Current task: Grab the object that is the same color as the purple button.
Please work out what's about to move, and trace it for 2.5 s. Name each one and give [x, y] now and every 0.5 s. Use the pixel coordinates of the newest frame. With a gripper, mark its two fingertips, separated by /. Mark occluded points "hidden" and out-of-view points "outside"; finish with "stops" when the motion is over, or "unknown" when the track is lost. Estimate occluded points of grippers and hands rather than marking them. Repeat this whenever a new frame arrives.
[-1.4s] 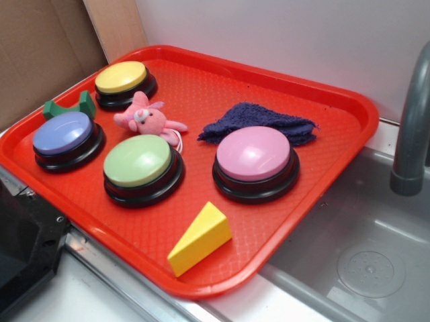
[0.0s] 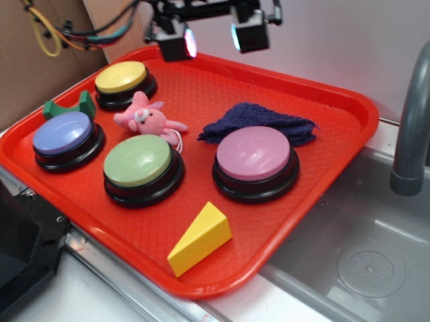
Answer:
dark purple cloth: [258, 127] [258, 127] [264, 127] [255, 113] [247, 99] [238, 85]
robot's right gripper: [192, 60]/[250, 50] [224, 107]/[276, 106] [234, 116]/[284, 115] [233, 121]/[266, 119] [232, 120]/[255, 119] [230, 80]/[253, 80]

